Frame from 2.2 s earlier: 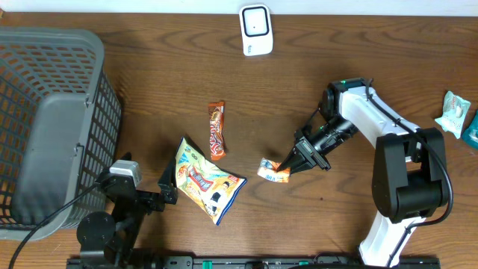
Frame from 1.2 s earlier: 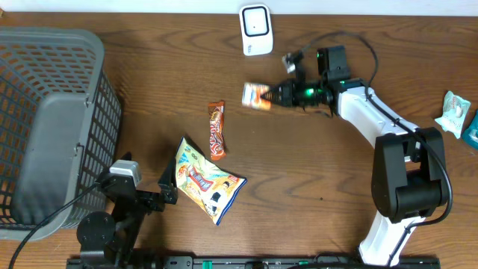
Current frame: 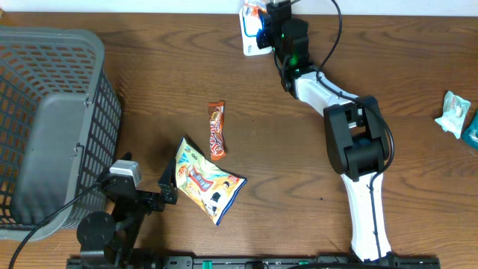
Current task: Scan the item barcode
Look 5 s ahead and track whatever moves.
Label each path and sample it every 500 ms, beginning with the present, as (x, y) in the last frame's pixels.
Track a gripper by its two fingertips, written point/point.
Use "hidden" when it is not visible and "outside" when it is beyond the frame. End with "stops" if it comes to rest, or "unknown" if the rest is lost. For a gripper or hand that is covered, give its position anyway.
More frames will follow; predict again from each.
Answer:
small orange packet: (255, 9) hidden hidden hidden (434, 111) hidden (434, 111) stops
robot's right gripper: (262, 10)/(262, 10) (263, 20)/(263, 20) (373, 39)/(373, 39) (441, 113)/(451, 116) (418, 45)/(452, 66) (312, 45)/(334, 67) (219, 110)/(252, 106) (212, 134)/(238, 126) (199, 117)/(225, 109) (212, 108)/(235, 102) (206, 115)/(222, 109)

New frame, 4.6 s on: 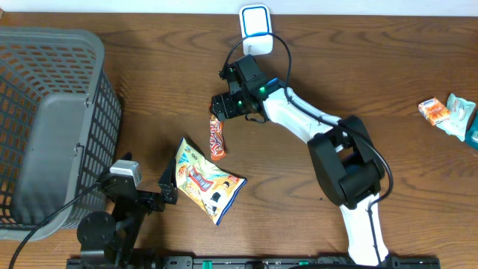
red candy bar: (217, 131) (217, 131) (220, 132) (273, 135) (278, 149) (280, 159) (276, 160) (280, 166) stops
robot's right gripper: (212, 110)/(234, 104) (207, 118)/(221, 113) (220, 121)/(220, 121) (287, 128)/(287, 128) (300, 140)/(300, 140) (292, 159)/(292, 159) (290, 162)/(290, 162) (294, 170)/(294, 170) stops

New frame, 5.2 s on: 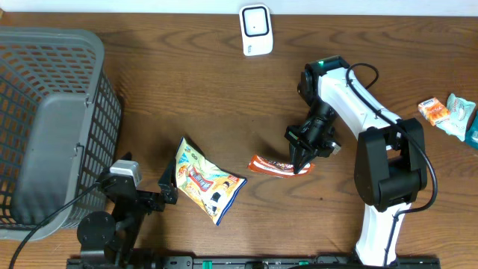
red candy bar: (281, 167) (281, 167) (281, 166) (282, 166) (281, 150) (279, 110) (277, 70) (273, 43) (269, 20) (318, 37) (379, 60)
robot's right gripper: (295, 171)/(295, 171) (295, 171)/(295, 171) (295, 171)/(295, 171) (296, 171)/(296, 171) (301, 168)/(301, 168) (300, 124)/(300, 124) (294, 71)/(294, 71) (276, 16)/(276, 16) (281, 16)/(281, 16) (287, 31)/(287, 31) (409, 32)/(409, 32)

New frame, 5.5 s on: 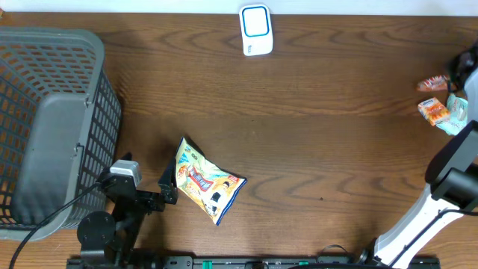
red candy bar: (441, 83) (450, 80) (455, 78) stops
yellow snack bag: (206, 182) (206, 182) (206, 182) (206, 182) (206, 182) (206, 182) (206, 182) (206, 182) (208, 158) (248, 138) (248, 138)
robot's right gripper: (470, 77)/(470, 77) (468, 60)/outside (394, 19)/(413, 46) (298, 78)/(319, 81) (258, 134)/(277, 124) (263, 162)/(283, 140) (222, 192)/(232, 160) (196, 208)/(203, 182) (219, 164)/(219, 164) (245, 147)/(261, 133) (238, 166)/(261, 140)

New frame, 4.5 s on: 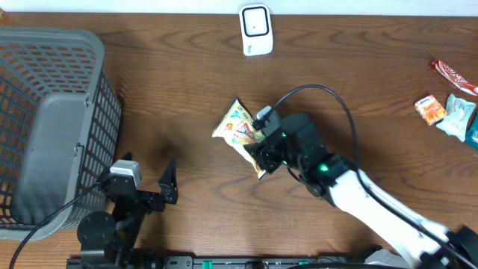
yellow snack bag: (248, 138) (248, 138) (247, 141) (245, 155) (247, 163) (254, 155) (261, 147) (266, 152) (266, 152) (263, 143) (272, 94)
robot's right gripper: (245, 147)/(261, 133) (238, 166)/(261, 140) (253, 156)/(261, 146) (257, 164)/(257, 164) (257, 178)/(257, 178) (266, 172)/(266, 172) (268, 161)/(268, 161) (271, 168)/(271, 168) (271, 168)/(271, 168) (268, 159)/(268, 159) (277, 102)/(277, 102)

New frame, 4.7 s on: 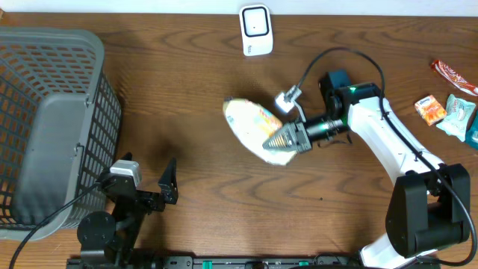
small orange packet: (431, 110) (431, 110) (431, 110) (431, 110) hidden (441, 124) stops
yellow snack bag: (259, 132) (278, 75) (283, 41) (294, 51) (379, 75) (420, 87) (426, 90) stops
pale mint packet: (457, 117) (457, 117) (457, 117) (457, 117) (457, 117) (461, 124) stops
robot's right gripper: (264, 142)/(264, 142) (288, 86)/(288, 86) (283, 48)/(284, 48) (294, 61)/(294, 61) (383, 86)/(383, 86) (410, 93)/(443, 106) (409, 27)/(456, 39) (405, 89)/(460, 96) (402, 124)/(465, 123) (355, 145)/(406, 136) (348, 149)/(394, 143)

